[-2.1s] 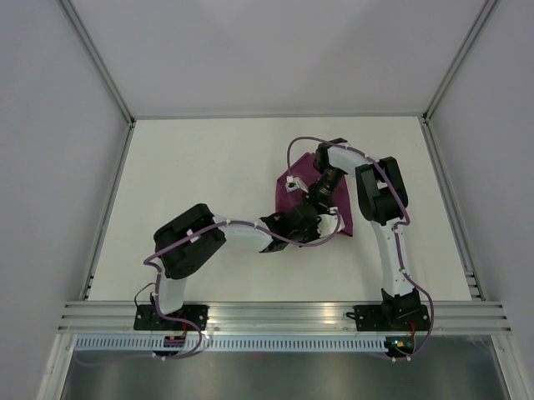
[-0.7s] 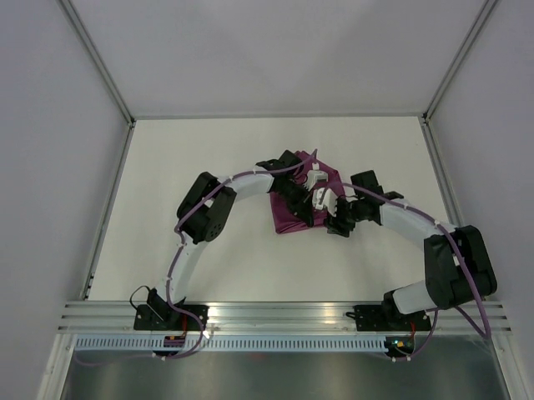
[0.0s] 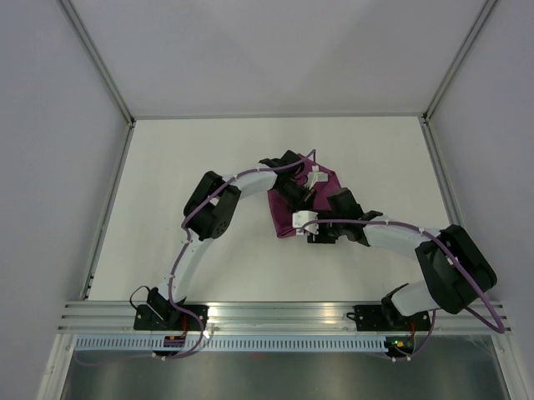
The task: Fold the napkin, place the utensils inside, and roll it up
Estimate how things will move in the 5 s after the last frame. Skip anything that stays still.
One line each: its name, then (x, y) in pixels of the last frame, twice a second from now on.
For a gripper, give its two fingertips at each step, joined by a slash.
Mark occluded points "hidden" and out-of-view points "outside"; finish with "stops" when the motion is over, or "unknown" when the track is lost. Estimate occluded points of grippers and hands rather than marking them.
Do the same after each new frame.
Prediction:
purple cloth napkin: (305, 200) (300, 202) (303, 202) (305, 202) (310, 204) (315, 208) stops
robot's left gripper: (313, 228)/(313, 228) (311, 229)/(311, 229) (307, 227)/(311, 228) (304, 202)/(310, 203) (268, 191)/(278, 192) (281, 202)/(291, 209) (319, 225)/(326, 237) (317, 230)/(322, 242) (320, 237)/(320, 237) stops
robot's right gripper: (315, 236)/(315, 221) (315, 229)/(314, 222) (314, 228)/(313, 223) (315, 228)/(314, 224) (319, 233)/(318, 230) (321, 237)/(320, 235) (321, 237)/(320, 235) (321, 237)/(320, 235) (322, 236)/(321, 234) (326, 223)/(325, 217) (347, 206)/(350, 197)

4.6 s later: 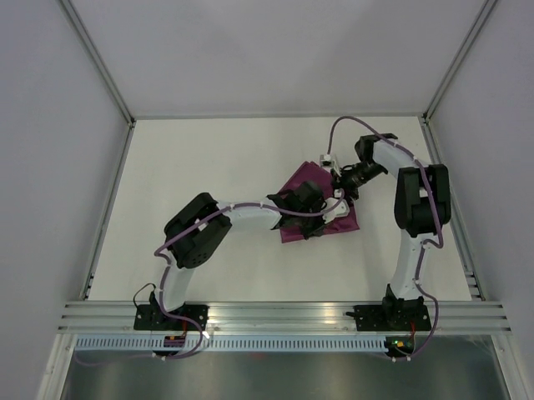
robot's left gripper: (320, 234)/(320, 234) (320, 233)/(320, 233) (320, 238)/(320, 238) (317, 239)/(317, 239) (311, 231)/(315, 233) (296, 196)/(304, 198) (270, 195)/(281, 200) (308, 225)/(314, 236) (317, 230)/(321, 242) (316, 226)/(320, 237) (319, 233)/(319, 233)
robot's right gripper: (331, 212)/(331, 205) (345, 217)/(349, 205) (325, 242)/(326, 225) (319, 239)/(319, 232) (318, 235)/(318, 234) stops

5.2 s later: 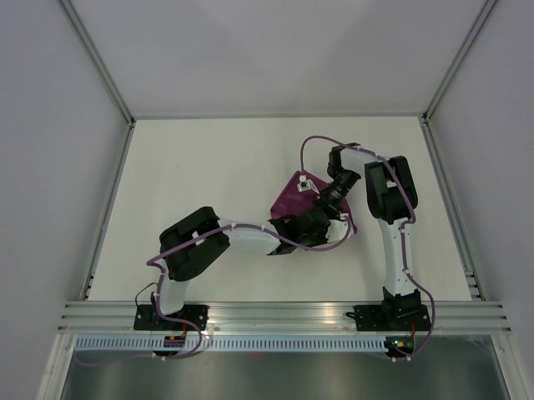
purple cloth napkin: (312, 209) (315, 211) (309, 214) (302, 218) (298, 219) (295, 219) (296, 218) (297, 219) (298, 221) stops
robot's left gripper: (319, 233)/(319, 233) (319, 232)/(319, 232) (313, 232)/(313, 232) (306, 238)/(306, 238) (305, 240)/(305, 240) (300, 237)/(302, 237) (282, 186)/(288, 189) (255, 160)/(264, 164) (286, 198)/(294, 208) (296, 240)/(301, 252) (298, 235)/(302, 246)
robot's right gripper: (322, 235)/(322, 232) (329, 207)/(329, 201) (335, 223)/(338, 209) (315, 247)/(314, 229) (306, 247)/(305, 235) (304, 241)/(304, 237) (303, 239)/(303, 237) (302, 240)/(302, 239) (303, 244)/(303, 244) stops

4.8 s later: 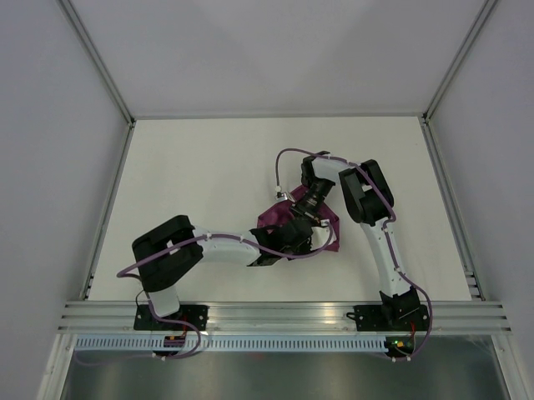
purple cloth napkin: (299, 223) (301, 222) (305, 219) (308, 218) (308, 221) (305, 225) (304, 225) (300, 224) (300, 222) (304, 222) (305, 223)
robot's left gripper: (298, 235)/(302, 246) (304, 239)/(304, 241) (307, 238)/(307, 240) (311, 234)/(312, 236) (309, 232)/(310, 233) (306, 238)/(306, 238) (305, 239)/(305, 239) (300, 232)/(302, 235) (281, 182)/(287, 186) (274, 171)/(281, 177) (303, 221)/(308, 232)
robot's right gripper: (304, 244)/(304, 243) (307, 242)/(307, 242) (310, 236)/(312, 235) (333, 196)/(336, 191) (332, 220)/(336, 207) (315, 246)/(315, 229) (310, 243)/(309, 238) (307, 242)/(307, 237) (308, 238)/(308, 235) (312, 239)/(312, 238) (312, 238)/(312, 238)

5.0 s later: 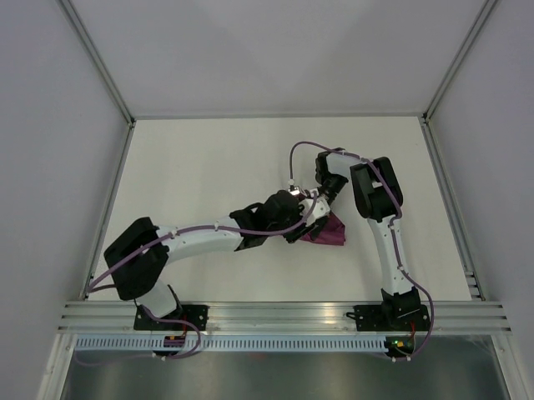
robot's left gripper: (302, 219)/(308, 230) (304, 227)/(308, 239) (306, 228)/(310, 239) (312, 233)/(312, 233) (316, 228)/(316, 228) (316, 226)/(316, 226) (312, 231)/(312, 231) (312, 234)/(312, 234) (310, 234)/(311, 234) (304, 224)/(307, 226) (276, 182)/(282, 185)
robot's right gripper: (312, 238)/(312, 238) (312, 238)/(312, 238) (313, 237)/(313, 237) (315, 234)/(316, 234) (318, 220)/(320, 216) (330, 208)/(334, 200) (325, 232)/(329, 216) (316, 248)/(318, 230) (314, 238)/(314, 233) (313, 235)/(313, 231) (314, 232)/(314, 230)

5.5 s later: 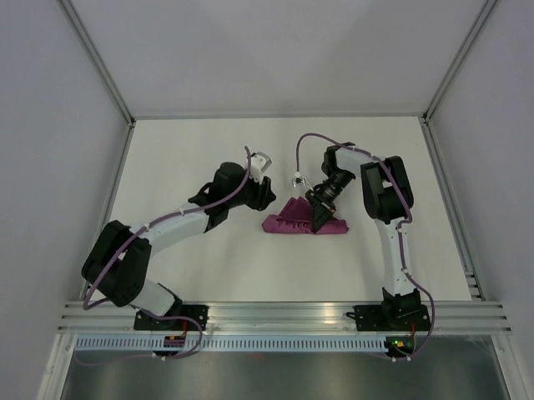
robot's left gripper: (267, 191)/(276, 196) (303, 219)/(309, 231) (305, 221)/(310, 233) (309, 227)/(310, 230) (313, 227)/(314, 230) (312, 225)/(312, 227) (311, 226)/(311, 227) (310, 231)/(311, 231) (306, 223)/(309, 225) (286, 192)/(291, 195) (275, 197)/(281, 202)
robot's right gripper: (314, 231)/(314, 230) (314, 230)/(314, 229) (314, 230)/(314, 229) (314, 230)/(314, 229) (319, 224)/(320, 220) (337, 209)/(340, 200) (323, 235)/(326, 219) (315, 232)/(316, 222) (315, 231)/(315, 223) (317, 227)/(317, 220) (317, 223)/(317, 219)

